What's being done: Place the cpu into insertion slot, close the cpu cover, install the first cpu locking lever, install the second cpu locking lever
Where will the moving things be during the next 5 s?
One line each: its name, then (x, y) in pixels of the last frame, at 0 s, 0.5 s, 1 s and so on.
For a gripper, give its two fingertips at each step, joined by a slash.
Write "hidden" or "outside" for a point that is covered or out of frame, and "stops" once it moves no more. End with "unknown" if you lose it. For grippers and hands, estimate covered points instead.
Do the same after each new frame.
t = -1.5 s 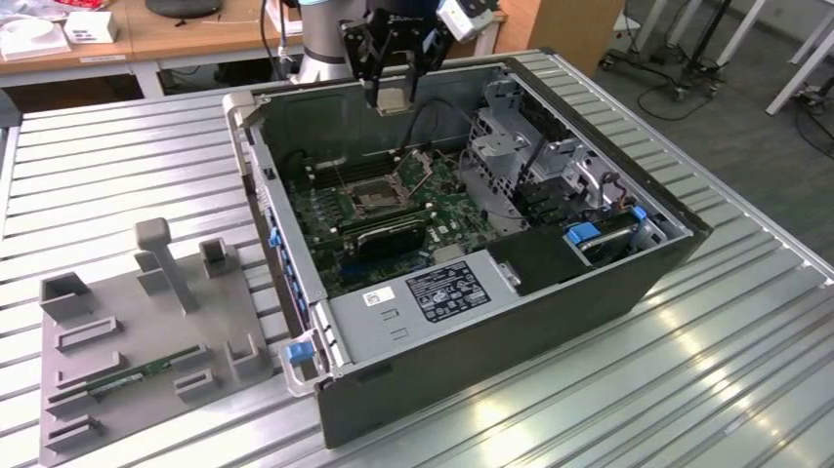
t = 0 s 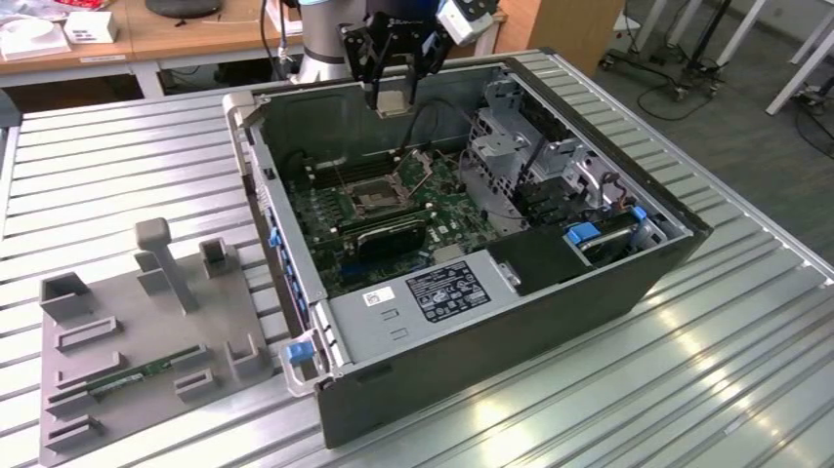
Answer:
square silver CPU: (391, 103) (391, 105) (390, 108) (390, 112) (390, 116) (389, 118) (389, 119) (389, 120) (388, 121) (388, 125) (387, 130)
gripper: (404, 110)/(373, 115) (404, 111)/(373, 116) (404, 114)/(373, 120) (404, 118)/(373, 124) (403, 122)/(372, 127) (402, 123)/(372, 129) (402, 123)/(371, 129) (402, 123)/(371, 129) (401, 125)/(370, 131) (400, 130)/(370, 135) (399, 135)/(369, 141)

